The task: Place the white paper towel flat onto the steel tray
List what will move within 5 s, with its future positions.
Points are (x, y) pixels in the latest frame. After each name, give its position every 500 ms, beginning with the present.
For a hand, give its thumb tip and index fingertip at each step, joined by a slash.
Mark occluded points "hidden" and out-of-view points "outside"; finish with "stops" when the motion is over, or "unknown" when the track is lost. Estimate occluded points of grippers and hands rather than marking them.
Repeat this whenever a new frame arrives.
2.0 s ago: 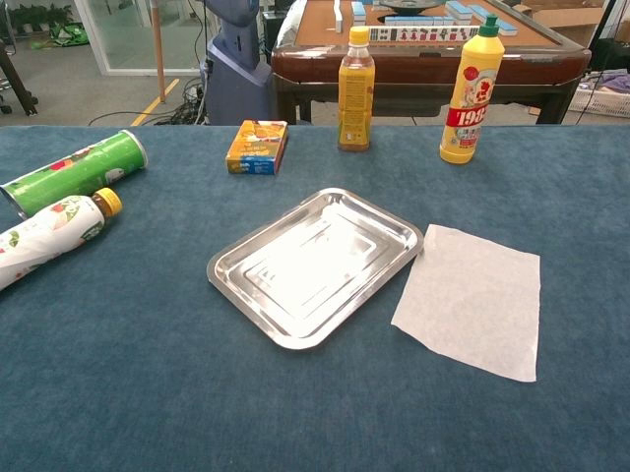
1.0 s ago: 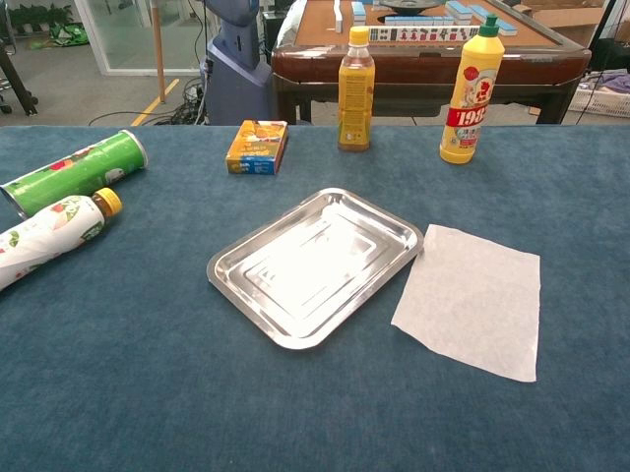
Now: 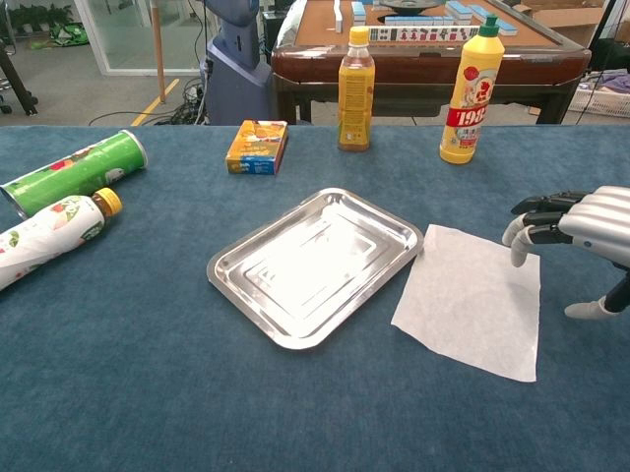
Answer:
white paper towel: (474, 298) (474, 298) (472, 297) (454, 285) (432, 272) (427, 218) (363, 174) (336, 244) (325, 251) stops
robot hand: (568, 312)/(517, 263) (543, 316)/(495, 269) (537, 319)/(489, 274) (515, 300)/(479, 269) (485, 268)/(470, 256) (454, 196)/(445, 189) (388, 152)/(379, 144) (367, 213)/(355, 204) (356, 236)/(336, 216) (352, 254)/(317, 219) (385, 247)/(341, 204)

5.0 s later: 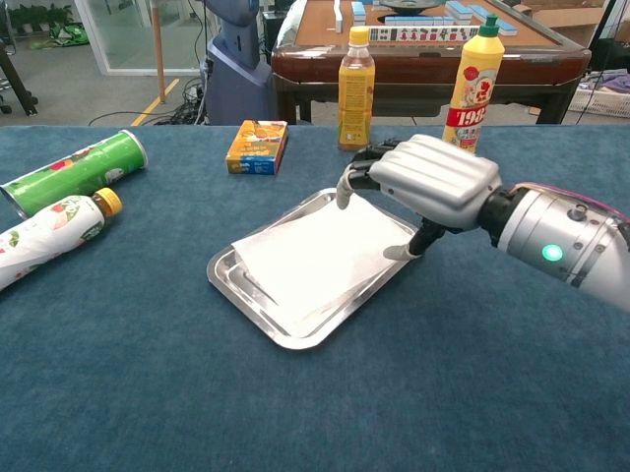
white paper towel: (320, 252) (320, 252) (320, 252) (320, 252) (320, 252) (316, 257) (309, 263) stops
robot hand: (386, 253)/(342, 206) (373, 165)/(333, 176) (351, 185)/(317, 204) (336, 205)/(307, 224) (324, 218)/(301, 235) (313, 230)/(290, 247) (302, 238)/(278, 254) (318, 228)/(290, 244) (391, 223)/(360, 239) (411, 233)/(382, 250) (420, 215)/(389, 228)

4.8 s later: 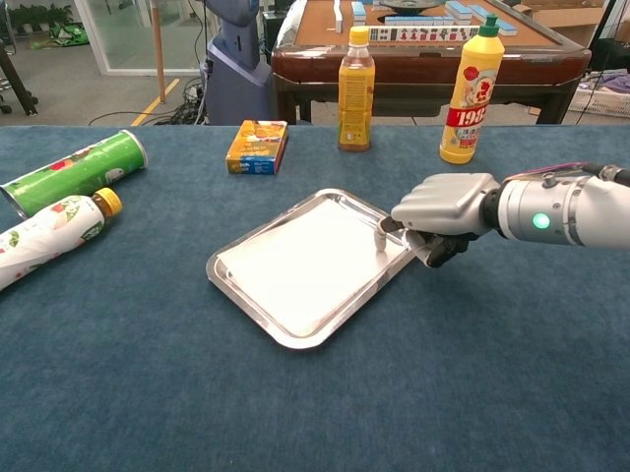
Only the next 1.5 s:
robot hand: (408, 233)/(380, 250) (445, 178)/(408, 186) (554, 112)/(511, 112) outside

